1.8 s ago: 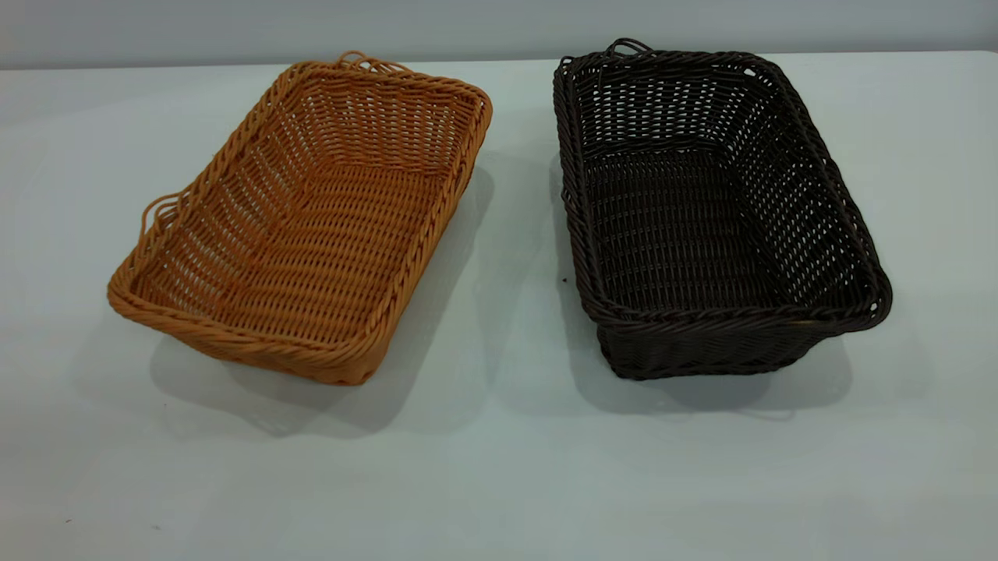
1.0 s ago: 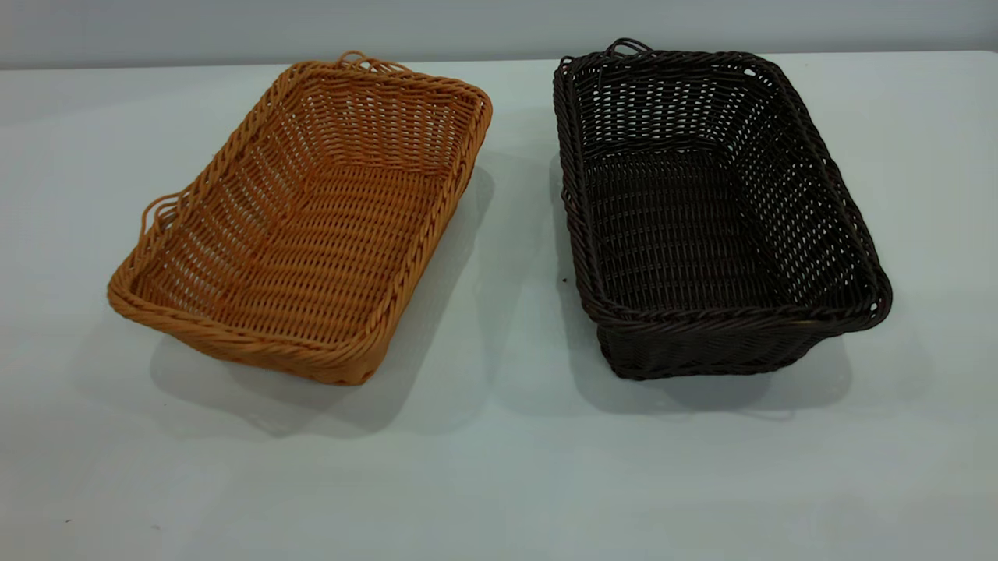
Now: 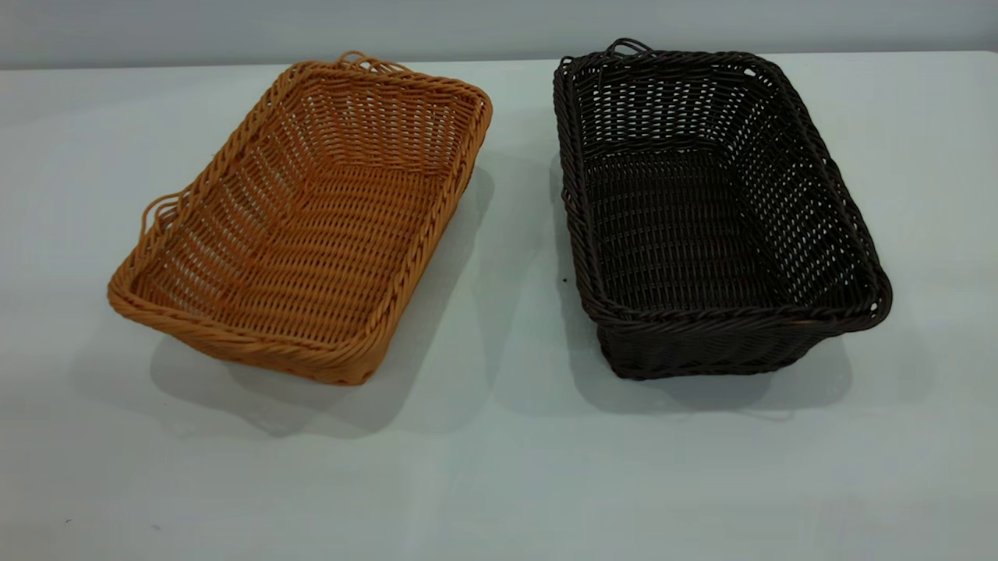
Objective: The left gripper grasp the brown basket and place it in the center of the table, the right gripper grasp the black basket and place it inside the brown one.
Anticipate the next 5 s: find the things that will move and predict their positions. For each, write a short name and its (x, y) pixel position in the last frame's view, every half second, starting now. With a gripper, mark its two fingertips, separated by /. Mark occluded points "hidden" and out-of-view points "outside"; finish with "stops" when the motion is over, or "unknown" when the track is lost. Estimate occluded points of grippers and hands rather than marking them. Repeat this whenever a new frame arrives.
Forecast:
brown wicker basket: (307, 221) (307, 221) (307, 221) (307, 221) (307, 221) (307, 221) (307, 221) (307, 221) (310, 221) (327, 216) (371, 215)
black wicker basket: (713, 212) (713, 212) (713, 212) (712, 211) (711, 210) (710, 208) (709, 207) (709, 207) (707, 203) (716, 158) (755, 49)
robot's left gripper: outside outside outside outside outside outside (4, 84)/(82, 85) (167, 172)/(230, 178) (205, 221)/(250, 225) (225, 219)/(233, 220) (319, 159)/(323, 165)
robot's right gripper: outside outside (638, 306)/(727, 337) (574, 311)/(630, 392) (658, 278)/(696, 357) (659, 299)/(685, 364) (654, 305)/(680, 366) (655, 306)/(681, 366) (667, 315)/(685, 353) (685, 294)/(693, 311) (804, 128)/(816, 146)

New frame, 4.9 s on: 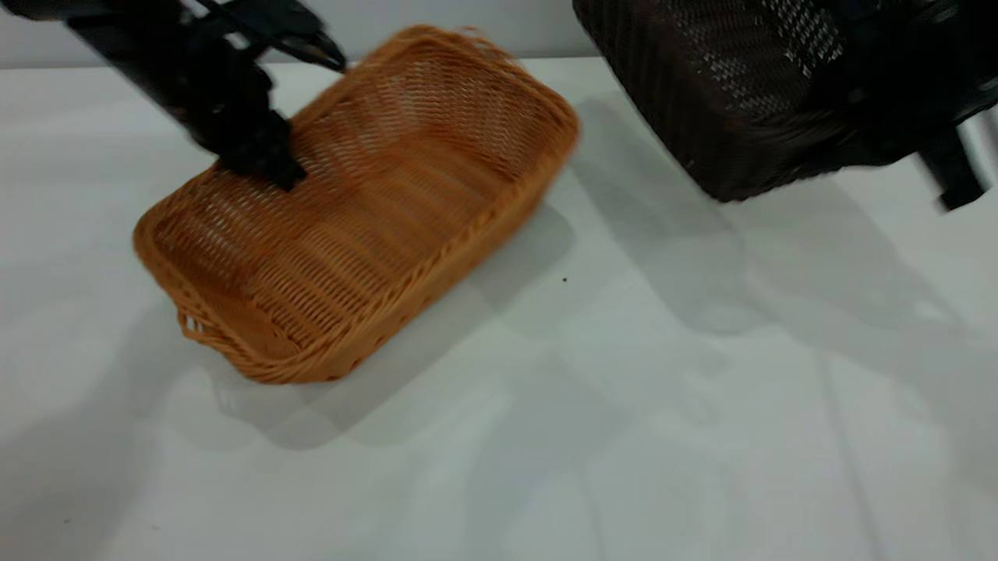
brown wicker basket: (356, 206) (420, 242) (448, 260) (452, 264) (452, 265) (452, 265) (452, 265) (458, 266) stops
black wicker basket: (750, 58) (772, 21) (784, 6) (812, 2) (694, 33) (514, 97) (435, 180) (455, 212) (460, 222) stops
robot's left gripper: (281, 171)/(286, 176) (416, 171)/(416, 178) (444, 176)/(443, 185) (461, 136)/(466, 191) outside/(430, 38) outside outside outside outside outside outside
robot's right gripper: (780, 153)/(791, 170) (832, 52)/(846, 69) (836, 17)/(850, 34) (866, 9)/(879, 27) (905, 10)/(919, 27) (632, 158)/(649, 168) (629, 223)/(647, 226) (635, 261)/(655, 263) (671, 222)/(733, 211) outside outside

